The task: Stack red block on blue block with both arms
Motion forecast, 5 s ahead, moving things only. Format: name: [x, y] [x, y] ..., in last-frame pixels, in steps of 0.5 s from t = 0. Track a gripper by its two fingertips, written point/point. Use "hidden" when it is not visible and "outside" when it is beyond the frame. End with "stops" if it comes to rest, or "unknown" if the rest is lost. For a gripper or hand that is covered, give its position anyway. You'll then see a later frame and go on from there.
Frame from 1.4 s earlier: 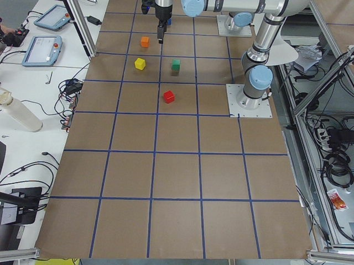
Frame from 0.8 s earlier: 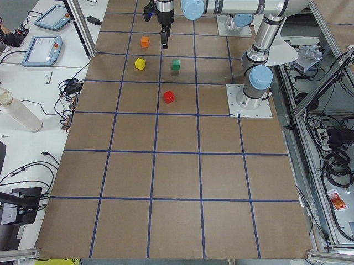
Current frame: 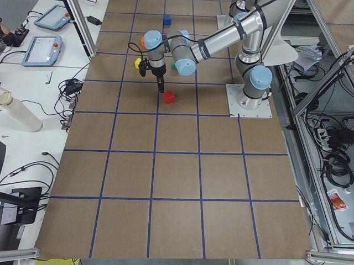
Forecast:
red block: [169, 97] [168, 97] [168, 96] [168, 96] [165, 80] [162, 64] [159, 52] stops
robot's left gripper: [163, 93]/[162, 81] [168, 102]/[164, 91] [171, 103]/[167, 93] [168, 99]/[167, 92] [161, 69]/[162, 63] [162, 54]/[163, 49] [159, 56]/[161, 51] [156, 54]/[158, 45] [150, 47]/[153, 36] [159, 43]/[164, 32] [162, 44]/[165, 33]
robot's right gripper: outside outside outside [175, 0]/outside [175, 1]/outside [176, 2]/outside [174, 2]/outside [174, 0]/outside [173, 1]/outside [164, 11]/[164, 3] [161, 29]/[159, 22]

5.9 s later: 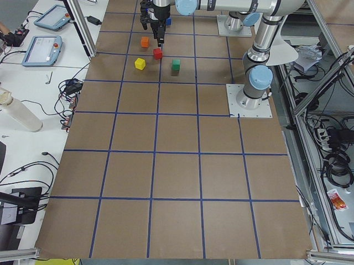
red block: [158, 54] [158, 54] [158, 54] [158, 54] [158, 48] [158, 41] hidden hidden hidden hidden hidden
robot's right gripper: [160, 48]/[157, 41] [161, 53]/[157, 45] [161, 55]/[158, 47] [162, 56]/[159, 50] [161, 55]/[159, 51] [161, 34]/[159, 30] [166, 12]/[165, 8] [169, 10]/[168, 6] [170, 11]/[168, 8] [169, 14]/[167, 11] [170, 15]/[168, 12]

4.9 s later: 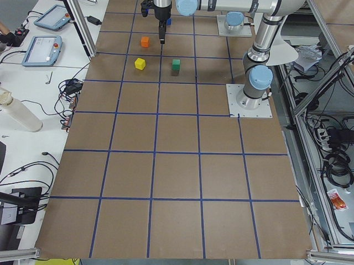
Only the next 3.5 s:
robot's right gripper: [170, 15]/[168, 12] [170, 15]/[168, 12] [171, 16]/[169, 13] [171, 15]/[168, 10] [171, 9]/[168, 3] outside [170, 3]/outside [171, 3]/outside

